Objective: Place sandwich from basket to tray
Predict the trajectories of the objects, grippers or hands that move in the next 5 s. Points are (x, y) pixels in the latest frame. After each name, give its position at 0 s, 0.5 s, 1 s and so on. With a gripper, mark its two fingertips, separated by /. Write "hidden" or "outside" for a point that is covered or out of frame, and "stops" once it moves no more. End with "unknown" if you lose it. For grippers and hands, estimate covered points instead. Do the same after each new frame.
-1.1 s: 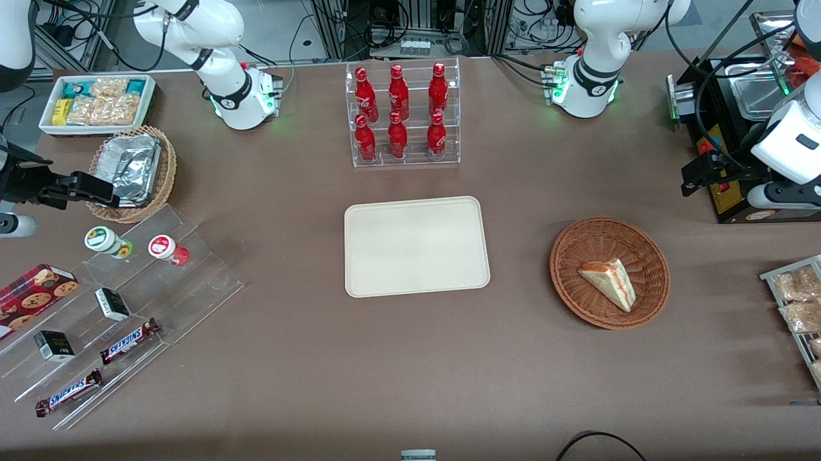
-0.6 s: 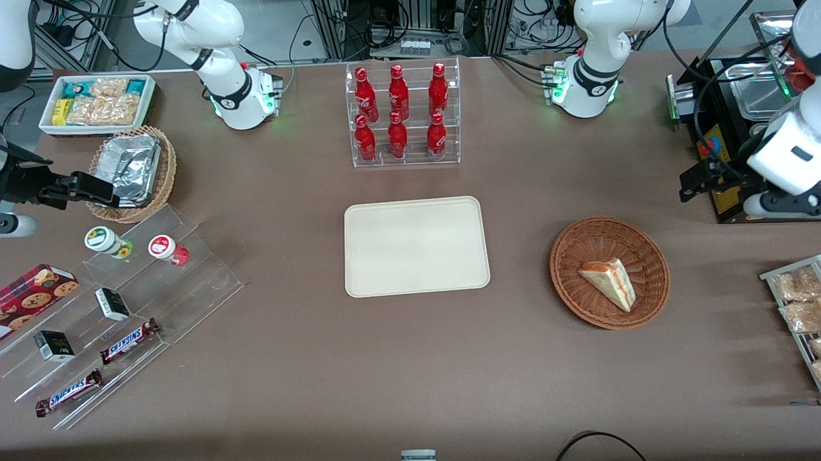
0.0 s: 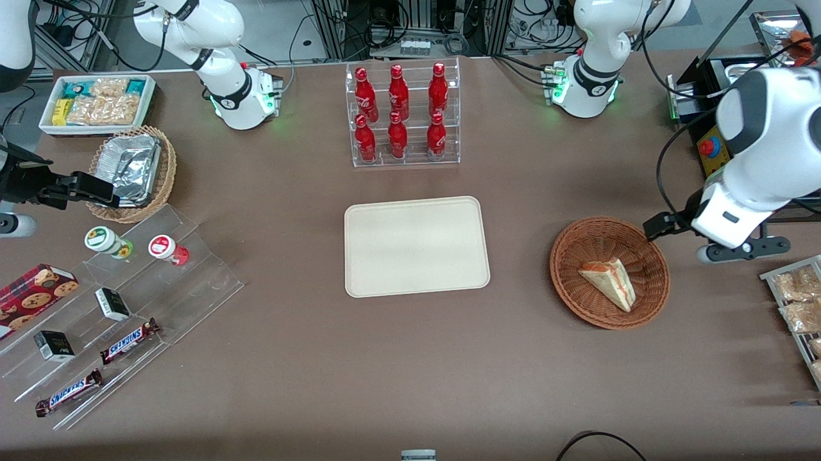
triangular sandwich: (611, 282) (611, 282) (611, 282) (611, 282) (609, 284) (584, 278) (542, 264) (500, 256) (458, 250) (417, 244) (410, 242)
gripper: (649, 237)/(693, 231) (619, 260)/(651, 244) (608, 268)/(636, 250) (602, 276)/(628, 258) (602, 280)/(617, 268) (607, 275)/(613, 270) (557, 245)/(563, 243) (462, 228)/(468, 227) (414, 225)/(420, 225) (406, 225)/(411, 225) (397, 227)/(422, 227)

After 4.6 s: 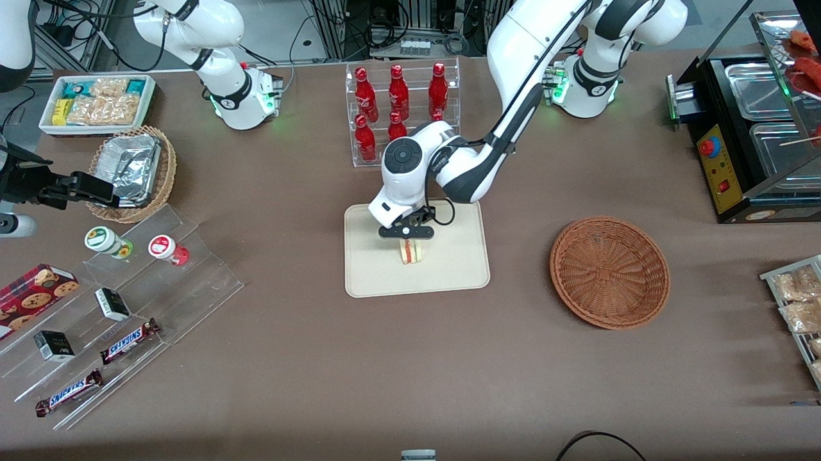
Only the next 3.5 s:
gripper: (406, 225)/(412, 225) (397, 227)/(425, 227) (436, 229)/(476, 222) (510, 214)/(554, 201) (586, 206)/(633, 194) (659, 194)/(710, 189) (683, 182)/(734, 177) (691, 192)/(744, 187)

